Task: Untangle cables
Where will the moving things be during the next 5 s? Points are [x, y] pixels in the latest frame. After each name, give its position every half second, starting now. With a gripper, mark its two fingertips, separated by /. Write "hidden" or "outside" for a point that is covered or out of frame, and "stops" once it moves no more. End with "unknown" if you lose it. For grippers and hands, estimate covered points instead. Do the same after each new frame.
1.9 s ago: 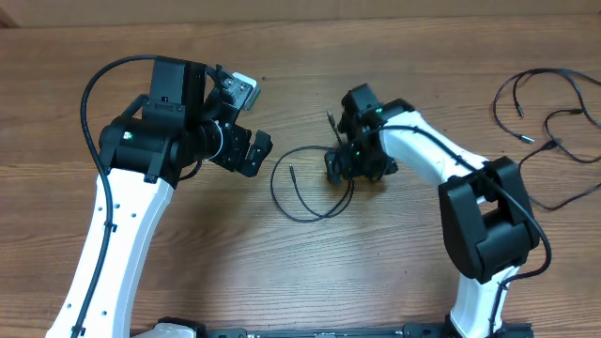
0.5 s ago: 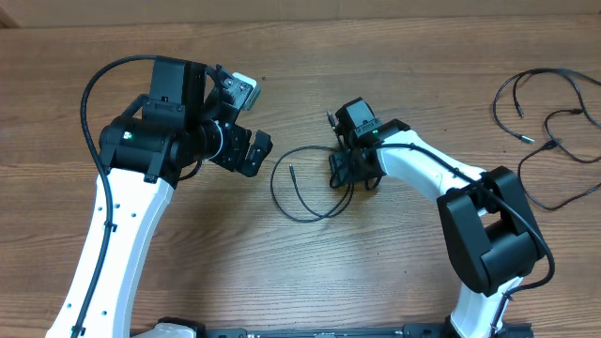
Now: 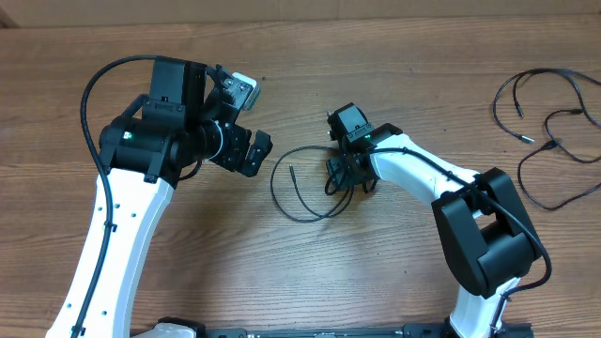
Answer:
thin black looped cable: [315, 178] [311, 180] [309, 181] [354, 178] [429, 164] [497, 165] [550, 157] [576, 189] [570, 207] stops
robot's right gripper: [338, 181]/[363, 172] [346, 179]/[349, 178] [347, 179]/[347, 179] [377, 170]/[377, 170] [447, 153]/[447, 153] [552, 163]/[552, 163] outside outside outside [589, 115]/outside [446, 112]/[480, 130]

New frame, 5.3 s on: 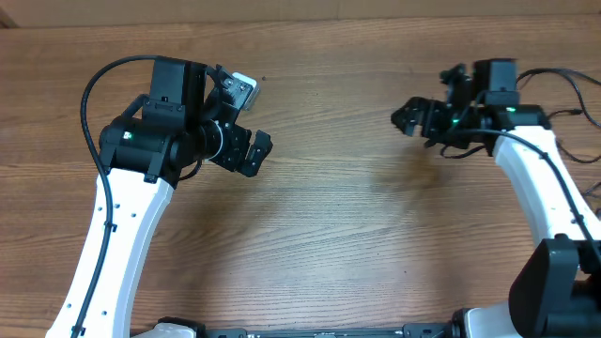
robot's left gripper: [225, 126]/[270, 147] [225, 126]/[270, 147] [225, 126]/[270, 147] [225, 126]/[270, 148] [219, 120]/[267, 146] [210, 104]/[264, 136] [198, 146]/[254, 176] [182, 179]/[236, 195] [178, 197]/[227, 201] [174, 197]/[224, 201] [167, 198]/[217, 199]

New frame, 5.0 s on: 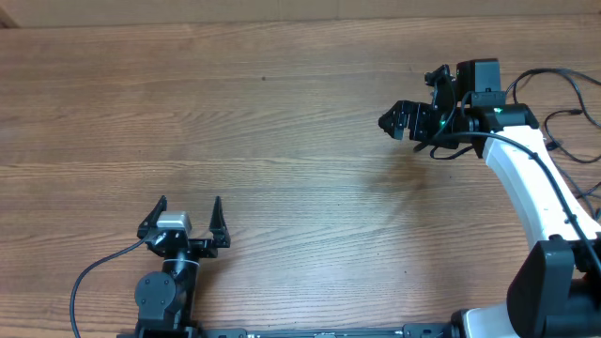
robot's right gripper: [382, 125]/[419, 131] [382, 125]/[419, 131] [382, 125]/[419, 131] [383, 120]/[419, 127] [392, 92]/[431, 105] [421, 153]/[449, 171] [438, 180]/[463, 196] [456, 181]/[490, 194] [430, 190]/[480, 188] [438, 189]/[489, 188] [418, 197]/[470, 180]

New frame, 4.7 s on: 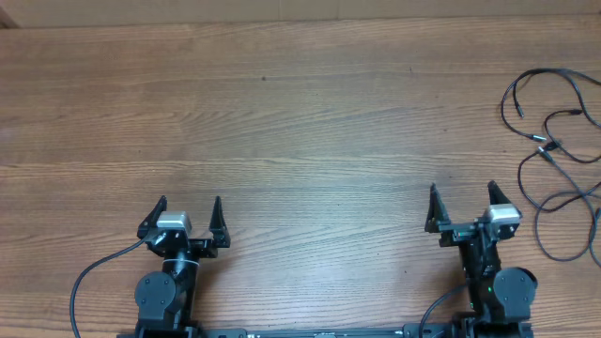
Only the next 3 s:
robot's right gripper: [434, 188]/[487, 183] [418, 198]/[470, 182] [431, 192]/[483, 186] stops

